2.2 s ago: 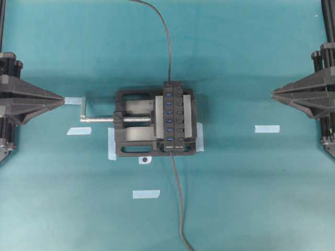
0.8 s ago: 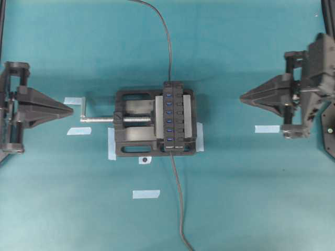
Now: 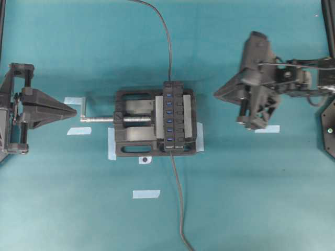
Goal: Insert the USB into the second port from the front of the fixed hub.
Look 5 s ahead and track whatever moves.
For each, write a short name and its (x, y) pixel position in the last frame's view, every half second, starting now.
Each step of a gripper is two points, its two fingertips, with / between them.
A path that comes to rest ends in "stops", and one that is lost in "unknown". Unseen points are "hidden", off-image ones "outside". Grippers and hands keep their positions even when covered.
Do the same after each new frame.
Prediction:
robot's right gripper: (217, 94)/(217, 94) (199, 91)/(199, 91) (188, 83)/(188, 83) (185, 83)/(185, 83) (181, 84)/(182, 78) (179, 98)/(183, 67) (168, 97)/(172, 66) (168, 94)/(171, 69) (169, 84)/(170, 79) (169, 84)/(170, 80) (173, 77)/(173, 73)

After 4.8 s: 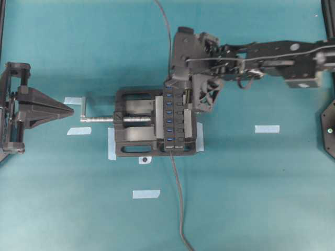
black USB plug with cable: (168, 82) (169, 88) (169, 95) (169, 106) (169, 116) (168, 122) (168, 125) (169, 125) (169, 126) hidden hidden
robot's right gripper: (170, 80)/(171, 77) (173, 77)/(174, 73) (173, 89)/(173, 86) (170, 103)/(171, 99) (172, 114)/(172, 110) (169, 121)/(169, 117) (170, 125)/(170, 121) (171, 126)/(171, 123) stops

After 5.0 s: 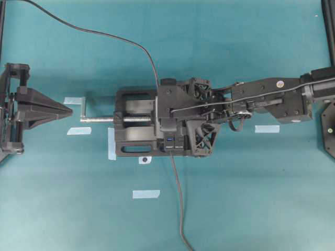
robot's right gripper: (171, 127)/(171, 123) (170, 127)/(170, 123) (173, 129)/(174, 125) (175, 130)/(175, 127) (178, 131)/(178, 127) (176, 131)/(176, 126) (176, 143)/(177, 115) (174, 138)/(176, 110) (184, 135)/(185, 106) (195, 132)/(196, 102) (198, 133)/(199, 103)

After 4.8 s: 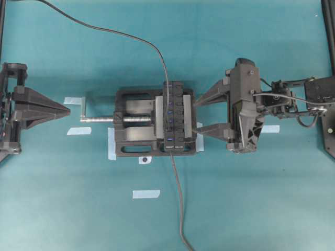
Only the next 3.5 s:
robot's right gripper: (197, 132)/(198, 102) (199, 134)/(199, 103) (199, 134)/(200, 104) (199, 134)/(200, 104) (200, 135)/(201, 105) (201, 135)/(201, 105) (201, 136)/(202, 106) (204, 137)/(204, 107)

